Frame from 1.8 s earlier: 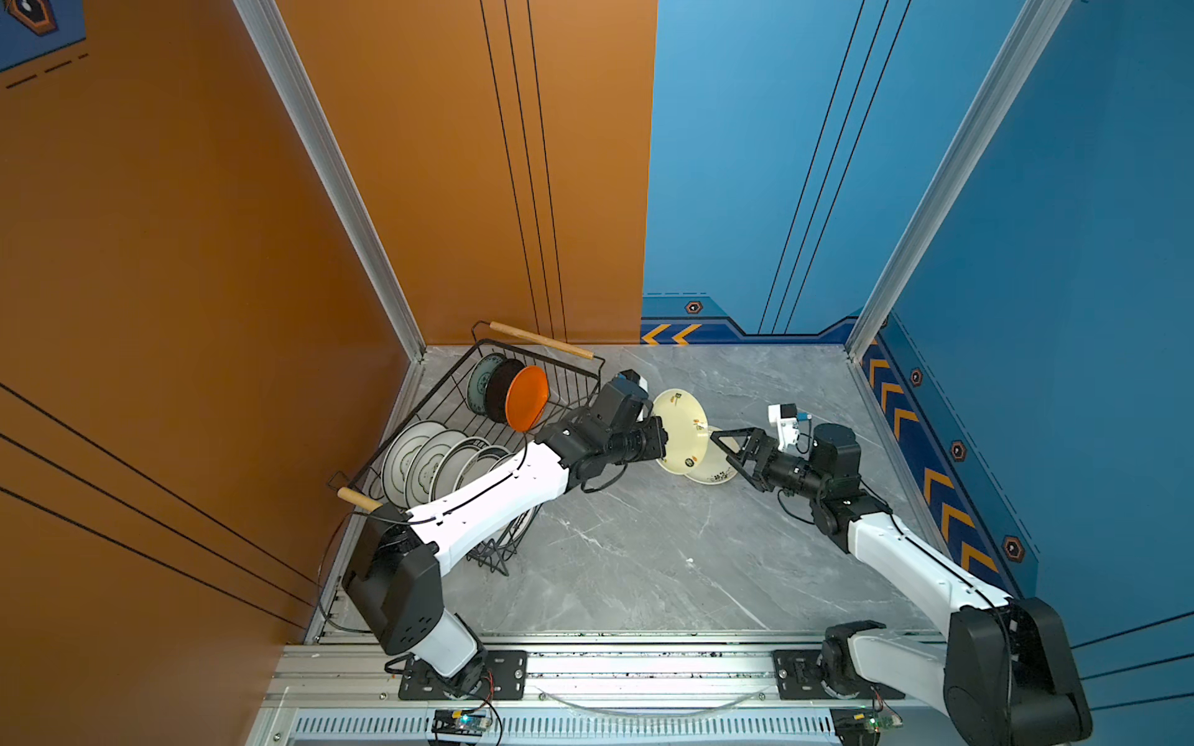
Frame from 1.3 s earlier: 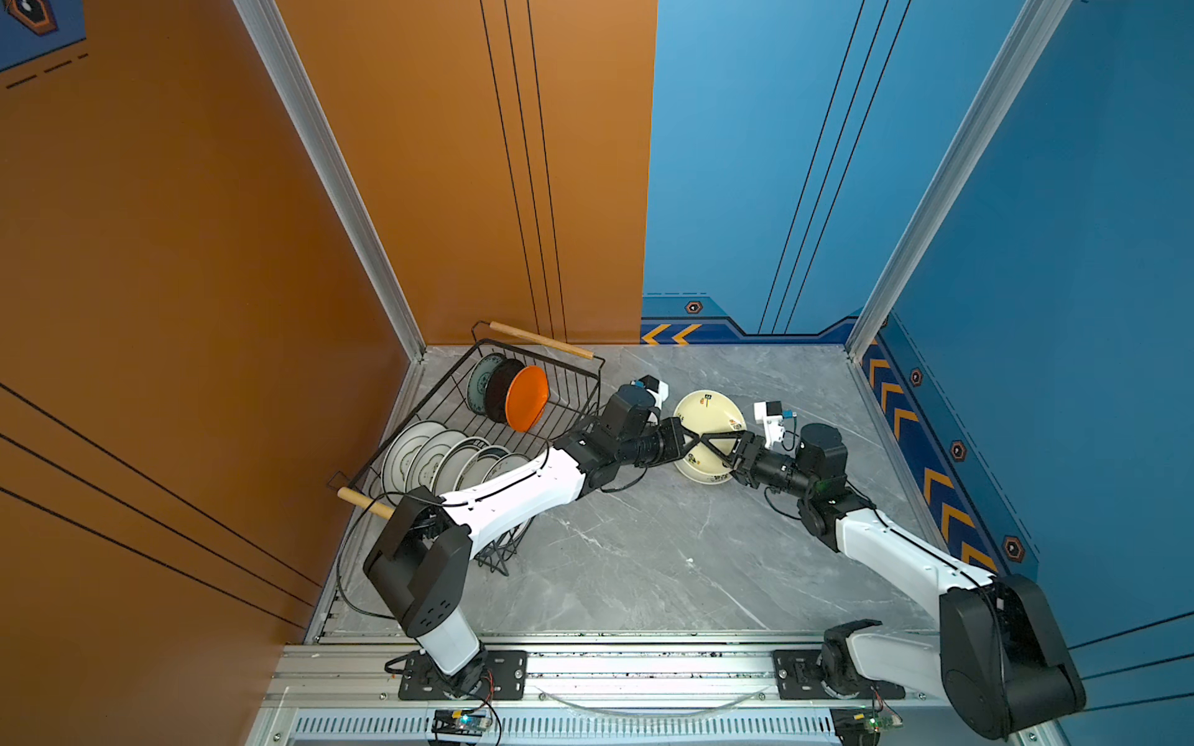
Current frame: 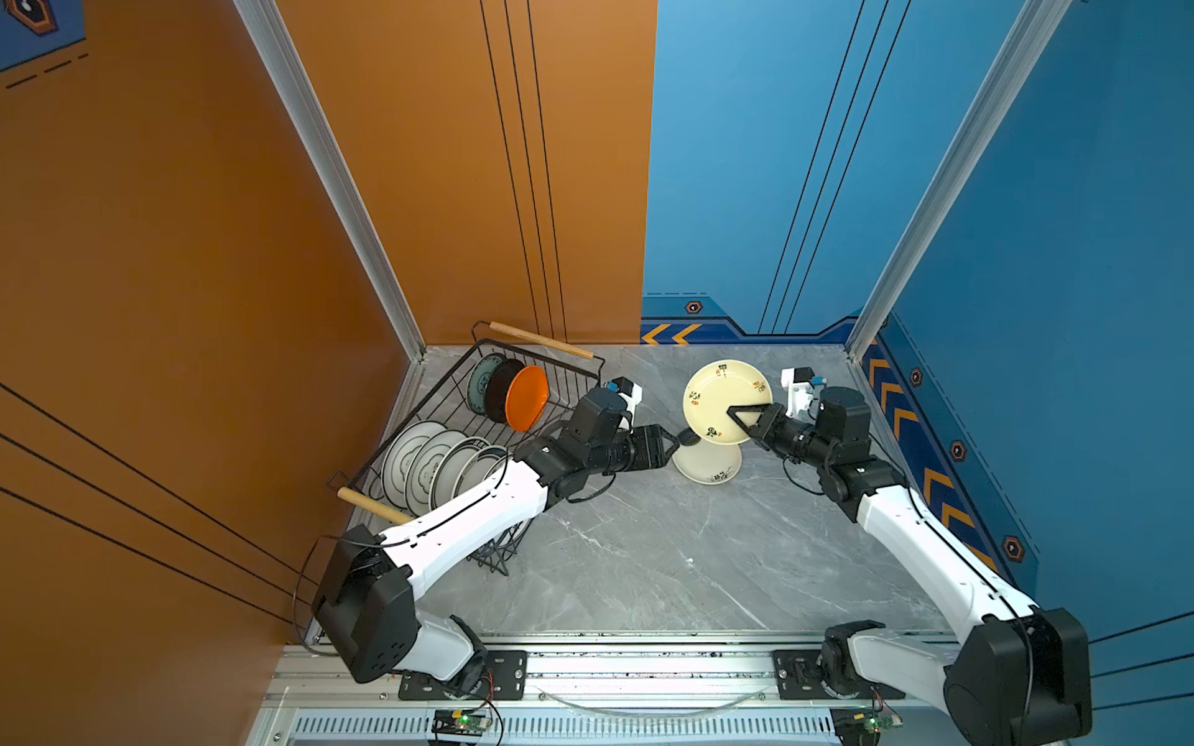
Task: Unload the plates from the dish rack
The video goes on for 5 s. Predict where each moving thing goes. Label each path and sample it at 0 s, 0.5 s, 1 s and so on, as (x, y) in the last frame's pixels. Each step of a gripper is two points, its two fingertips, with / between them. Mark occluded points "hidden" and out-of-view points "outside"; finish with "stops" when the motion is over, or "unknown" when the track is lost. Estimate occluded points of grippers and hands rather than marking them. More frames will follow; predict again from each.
cream patterned plate: (728, 403) (741, 433) (731, 443) (720, 450) (712, 451) stops
robot's left gripper: (651, 447)/(677, 443) (587, 458)/(622, 462) (579, 465)/(614, 472) (582, 466)/(617, 474) (583, 466)/(617, 475) (584, 466)/(618, 475) (580, 462)/(614, 471) (502, 436)/(539, 435) (503, 406)/(533, 406) (490, 386)/(518, 388) (505, 391)/(525, 393)
robot's right gripper: (732, 412)/(733, 413) (749, 440)/(752, 442) (739, 452)/(742, 453) (730, 457)/(733, 458) (722, 455)/(735, 463) (718, 454)/(740, 464) stops

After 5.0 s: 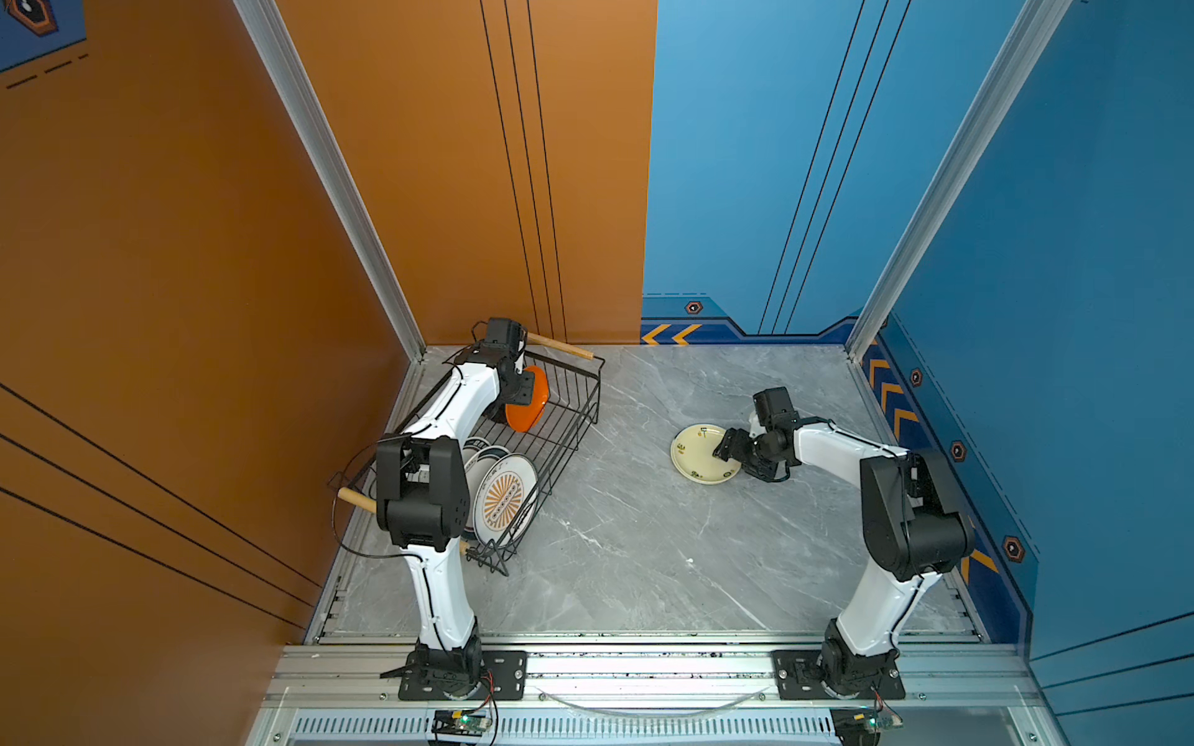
orange plate: (526, 397) (526, 397) (526, 397) (522, 397) (545, 382) (619, 429) (669, 430) (696, 429) (707, 430) (715, 434) (724, 438)
robot's left gripper: (505, 391)/(525, 393) (511, 394)/(520, 395) (513, 395)/(517, 396) (509, 396)/(512, 397) (524, 388)/(528, 388) (599, 436)/(603, 435) (659, 445)/(662, 444) (680, 444)/(682, 442) (682, 451)/(691, 444) (661, 458)/(683, 452) (565, 434)/(596, 433)
robot's right gripper: (717, 454)/(745, 469) (716, 454)/(744, 469) (717, 455)/(746, 471) (719, 453)/(753, 472) (725, 444)/(761, 465) (739, 427)/(765, 451) (719, 437)/(729, 455) (707, 439)/(711, 447) (706, 438)/(707, 439) (737, 411)/(738, 413) (747, 441)/(749, 443)

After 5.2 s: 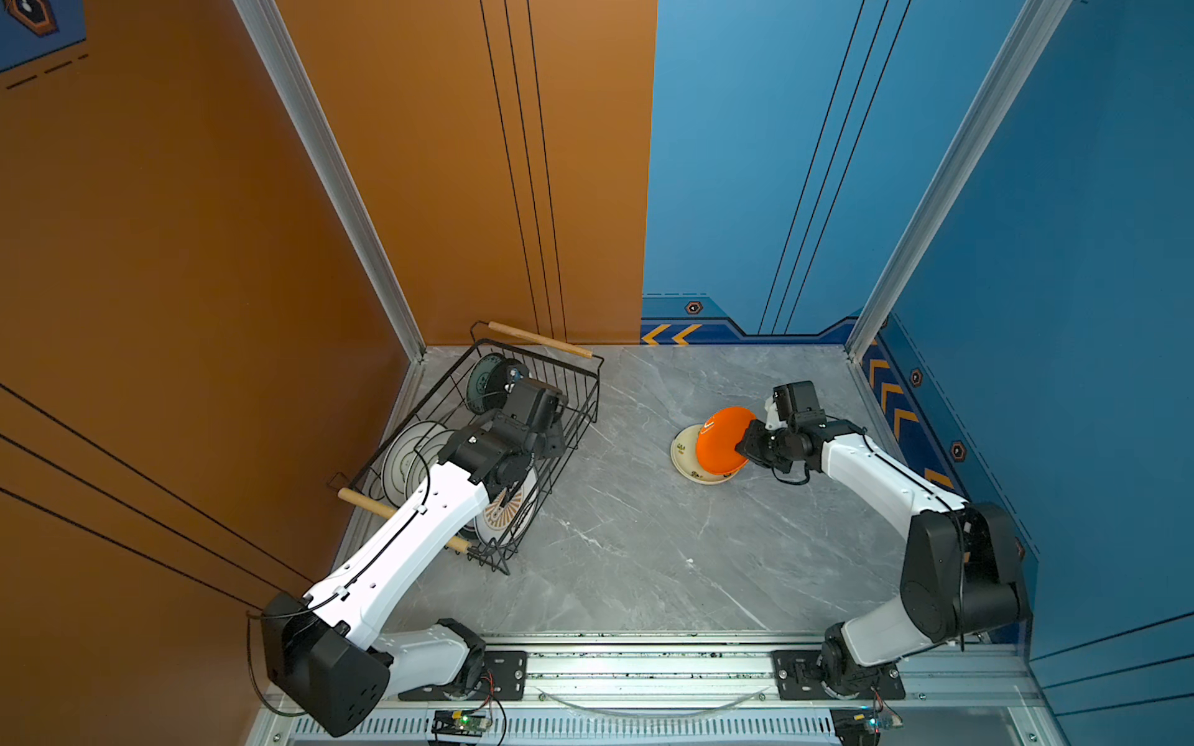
robot's left gripper: (524, 432)/(555, 427) (495, 437)/(527, 431) (492, 439)/(524, 432) (493, 440)/(525, 433) (489, 439)/(522, 434) (491, 410)/(522, 407) (478, 383)/(512, 383) (485, 383)/(518, 386) (484, 384)/(510, 387) (493, 386)/(503, 387) (496, 387)/(500, 388)
robot's right gripper: (741, 448)/(743, 449) (730, 451)/(733, 453) (724, 448)/(737, 456) (723, 453)/(746, 464) (712, 456)/(746, 468) (708, 456)/(749, 469) (717, 445)/(757, 460) stops

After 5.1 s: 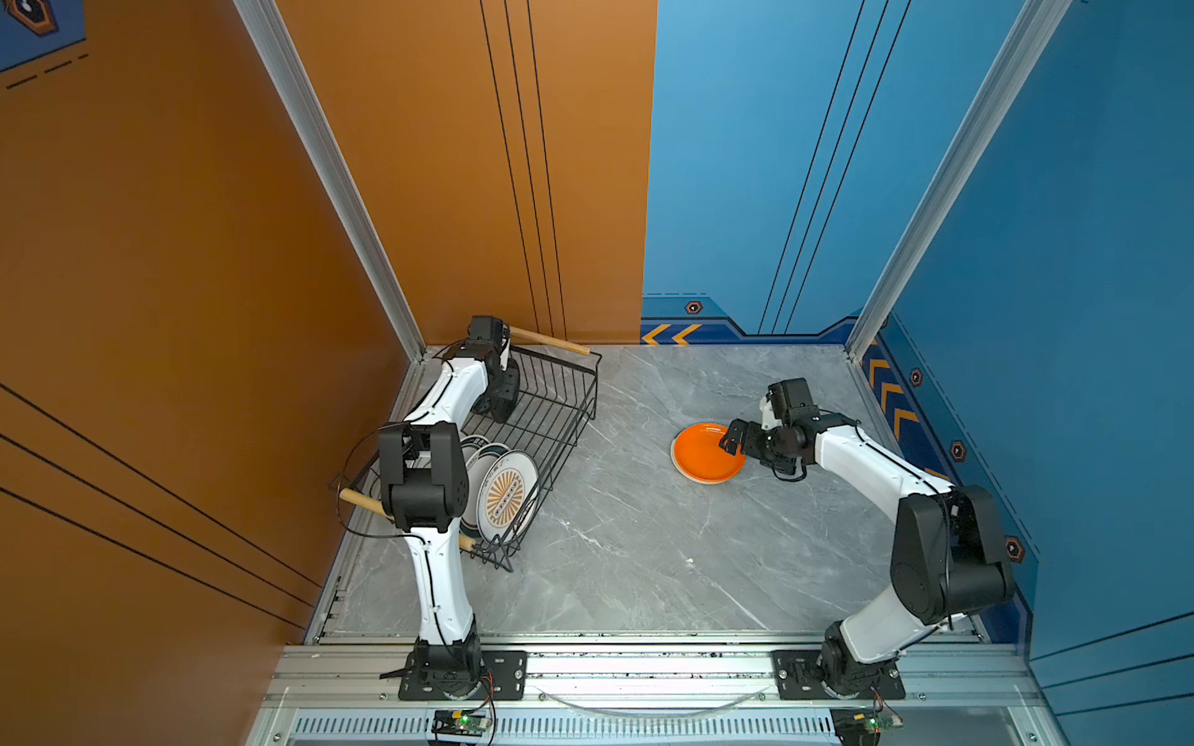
black plate: (504, 390) (505, 382) (544, 384) (617, 408) (649, 421) (664, 416) (672, 412) (674, 411) (677, 413) (708, 403) (726, 427)
robot's left gripper: (495, 387)/(499, 388) (495, 396)/(500, 396) (518, 377)/(523, 377) (608, 426)/(612, 425) (639, 428)/(642, 426) (656, 427)/(659, 425) (662, 423)/(665, 421) (663, 421)/(668, 418) (664, 433)/(677, 426) (610, 425)/(631, 417) (502, 420)/(532, 410)
robot's right gripper: (724, 444)/(764, 459) (726, 444)/(766, 459) (717, 430)/(756, 443) (691, 434)/(718, 447) (679, 434)/(692, 445) (669, 435)/(675, 443) (672, 434)/(675, 438) (676, 431)/(678, 435) (681, 433)/(682, 434) (717, 418)/(718, 419) (741, 443)/(743, 445)

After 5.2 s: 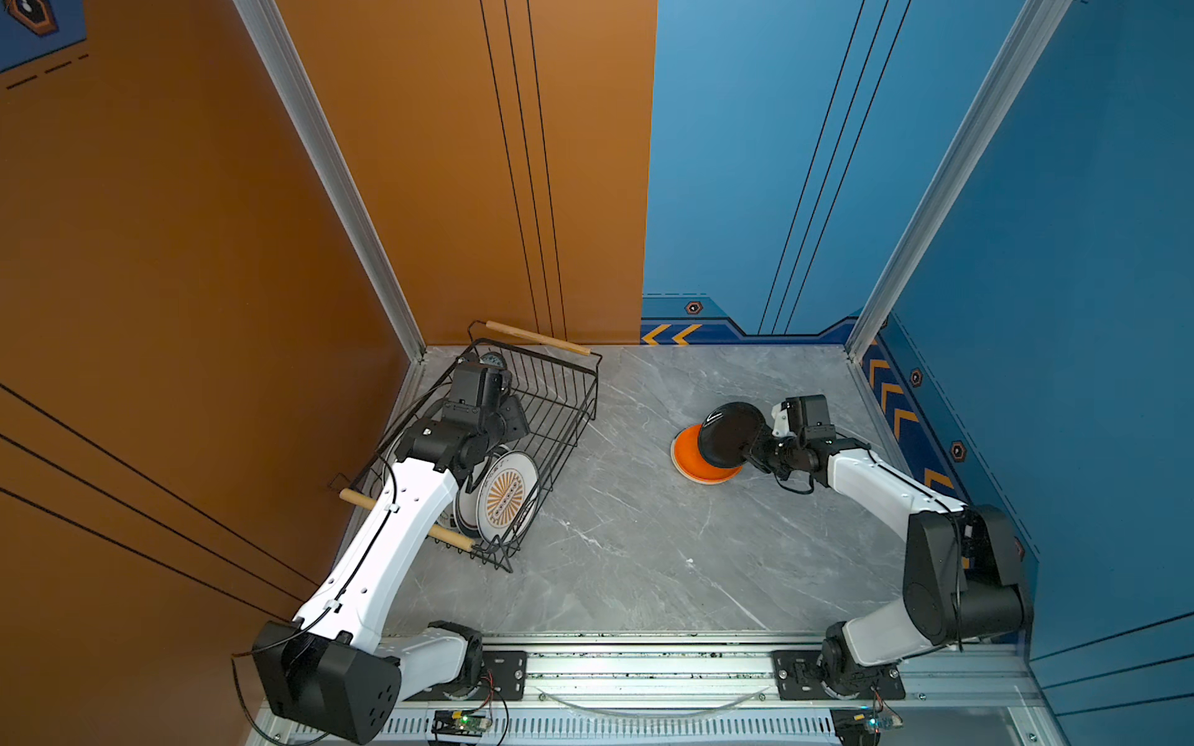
black plate: (731, 435) (723, 440) (718, 447) stops
robot's left gripper: (488, 422)/(520, 412) (474, 424)/(506, 414) (470, 424)/(501, 414) (471, 424)/(502, 414) (470, 424)/(501, 414) (471, 424)/(503, 415) (471, 409)/(501, 403) (463, 392)/(493, 391) (461, 374)/(491, 376) (464, 372)/(490, 374) (473, 375)/(485, 376)
robot's right gripper: (739, 449)/(741, 451) (730, 456)/(732, 457) (723, 456)/(735, 464) (719, 453)/(743, 467) (723, 458)/(754, 469) (711, 452)/(749, 460) (710, 457)/(750, 463) (718, 452)/(761, 461) stops

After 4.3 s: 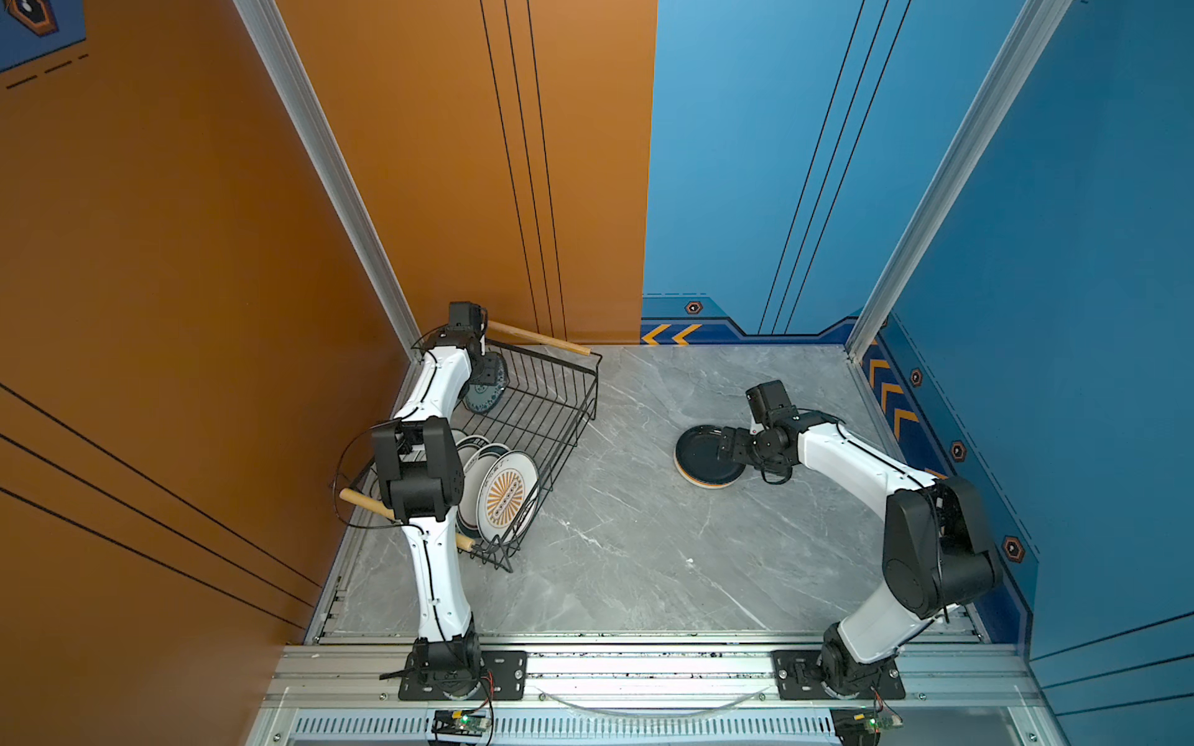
teal patterned plate: (487, 384) (487, 384) (485, 384) (483, 384) (493, 380) (519, 371) (594, 399) (656, 422) (664, 424) (685, 425) (696, 421)
robot's left gripper: (461, 372)/(490, 374) (471, 374)/(488, 376) (475, 377)/(481, 378) (472, 379)/(476, 380) (485, 377)/(489, 378) (504, 367)/(509, 366) (603, 409)/(608, 408) (643, 421)/(647, 420) (653, 429)/(656, 427) (677, 429)/(680, 427) (677, 434)/(690, 426)
robot's right gripper: (721, 452)/(764, 463) (720, 452)/(764, 462) (721, 452)/(765, 461) (721, 453)/(765, 462) (721, 453)/(764, 462) (724, 444)/(767, 456) (726, 430)/(757, 448) (707, 436)/(724, 453) (692, 432)/(704, 447) (691, 424)/(694, 431) (698, 425)/(699, 426)

